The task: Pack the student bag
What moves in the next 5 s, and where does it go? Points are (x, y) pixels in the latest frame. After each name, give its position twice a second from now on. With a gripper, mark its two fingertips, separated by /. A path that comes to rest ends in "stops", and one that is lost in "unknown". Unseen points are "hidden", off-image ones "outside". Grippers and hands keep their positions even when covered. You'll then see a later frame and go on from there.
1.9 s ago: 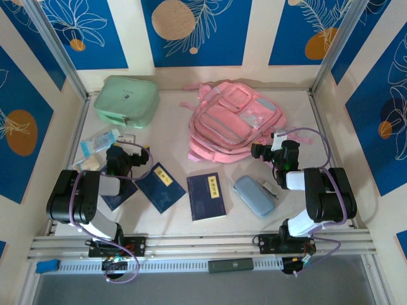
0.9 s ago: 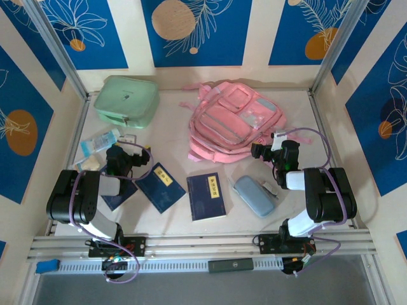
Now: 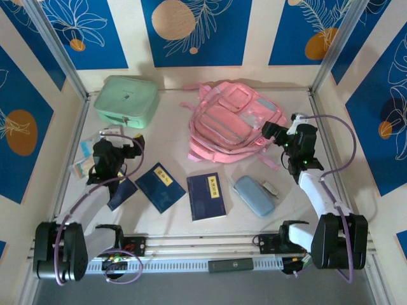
pink backpack: (234, 122) (234, 122) (234, 122) (224, 120) (218, 119) (218, 119) (218, 119) (211, 122) (204, 126) stops
robot's left gripper: (116, 136)/(139, 135) (118, 147)/(137, 140) (146, 160)/(163, 155) (156, 166)/(173, 162) (167, 164)/(185, 162) (197, 161)/(215, 161) (202, 158)/(220, 158) (202, 158)/(221, 159) (195, 159)/(212, 162) (207, 163)/(219, 167) (210, 157)/(221, 159)
robot's right gripper: (269, 124)/(289, 130) (258, 140)/(273, 153) (230, 149)/(246, 161) (204, 139)/(219, 147) (222, 130)/(238, 141) (247, 137)/(257, 150) (242, 137)/(248, 145) (241, 139)/(242, 140) (227, 138)/(228, 139) (225, 144)/(225, 145) (226, 144)/(226, 144)

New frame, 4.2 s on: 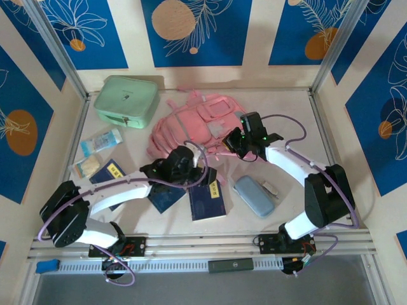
robot's left gripper: (201, 168)/(215, 173) (209, 159)/(220, 163) (212, 156)/(221, 158) (216, 156)/(216, 156) (212, 155)/(212, 156) (206, 162)/(207, 163) (205, 160)/(209, 161) (204, 156)/(205, 156) (188, 159)/(189, 159) (191, 161)/(191, 161) (193, 160)/(194, 160)
robot's right gripper: (225, 143)/(225, 143) (225, 144)/(225, 145) (227, 143)/(227, 144) (228, 143)/(228, 143) (230, 139)/(231, 140) (229, 141)/(229, 141) (228, 142)/(228, 142) (228, 140)/(229, 140) (235, 128)/(235, 129) (226, 133)/(234, 147) (203, 152)/(208, 160)

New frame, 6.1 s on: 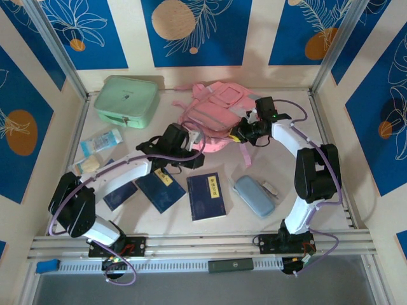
pink backpack: (221, 116) (221, 118) (220, 118) (218, 119) (216, 120) (214, 121) (215, 124) stops
robot's left gripper: (199, 159)/(203, 160) (200, 144)/(209, 146) (202, 143)/(212, 144) (204, 143)/(209, 144) (202, 144)/(203, 144) (193, 150)/(193, 150) (195, 153)/(195, 154) (194, 155)/(195, 155) (191, 155)/(198, 158) (195, 158)/(200, 159) (198, 155)/(199, 156)
robot's right gripper: (231, 136)/(231, 137) (230, 137)/(231, 138) (226, 138)/(227, 138) (224, 138)/(225, 139) (223, 139)/(223, 140) (225, 136)/(225, 136) (225, 138)/(236, 146) (210, 149)/(221, 162) (213, 153)/(219, 161) (215, 156)/(218, 160) (216, 158)/(216, 158)

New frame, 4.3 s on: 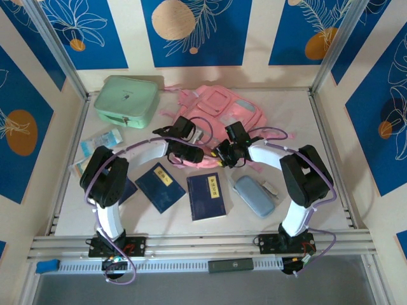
pink backpack: (217, 126) (217, 126) (217, 126) (215, 124) (213, 125) (210, 125) (208, 126) (207, 126) stops
robot's left gripper: (193, 156)/(201, 159) (198, 156)/(199, 157) (196, 154)/(197, 155) (196, 154)/(197, 154) (196, 154)/(196, 154) (194, 158)/(195, 158) (194, 158)/(195, 158) (197, 158)/(197, 158) (195, 158)/(195, 158) (195, 157)/(195, 157) (196, 149)/(197, 149)
robot's right gripper: (214, 155)/(218, 160) (216, 157)/(217, 159) (217, 156)/(218, 157) (227, 146)/(228, 147) (234, 139)/(238, 143) (209, 154)/(219, 166) (215, 156)/(216, 157) (231, 148)/(234, 150) (208, 152)/(218, 163) (210, 155)/(212, 157) (225, 146)/(225, 146)

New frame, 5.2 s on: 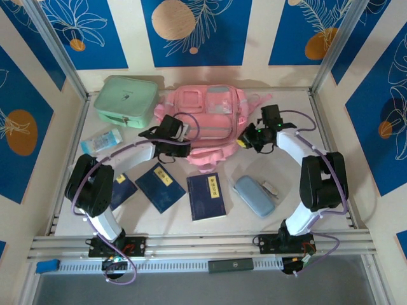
robot's left gripper: (188, 151)/(188, 151) (183, 149)/(191, 149) (172, 162)/(182, 158) (166, 158)/(174, 152) (164, 158)/(173, 151) (167, 154)/(175, 147) (167, 139)/(175, 133) (172, 156)/(177, 149) (183, 151)/(183, 151) (194, 145)/(194, 145) (197, 148)/(197, 147)
robot's right gripper: (238, 142)/(238, 142) (214, 148)/(221, 153) (194, 142)/(203, 143) (194, 153)/(199, 149) (195, 158)/(196, 156) (191, 152)/(191, 152) (191, 153)/(191, 152) (191, 158)/(191, 158) (195, 161)/(197, 156) (216, 146)/(230, 155) (219, 150)/(223, 169)

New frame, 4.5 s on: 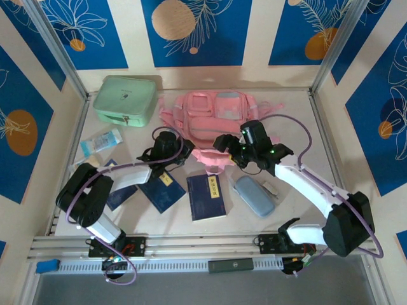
pink backpack: (212, 127) (211, 125) (211, 124) (208, 121) (204, 119) (201, 117) (202, 115) (203, 116) (204, 117) (203, 119) (200, 123)
robot's left gripper: (194, 145)/(194, 145) (197, 148)/(197, 147) (198, 148)/(198, 148) (199, 146)/(200, 145) (187, 143)/(198, 139) (200, 137)/(211, 134) (206, 139)/(214, 137) (208, 136)/(210, 136) (191, 136)/(193, 136) (171, 135)/(172, 134) (170, 135)/(174, 133)
robot's right gripper: (216, 146)/(230, 156) (219, 150)/(223, 169) (221, 156)/(221, 156) (221, 133)/(221, 134) (221, 132)/(221, 132) (218, 133)/(219, 133) (218, 133)/(219, 134) (219, 133)/(220, 133) (226, 129)/(227, 129) (227, 134)/(228, 135) (217, 149)/(224, 153)

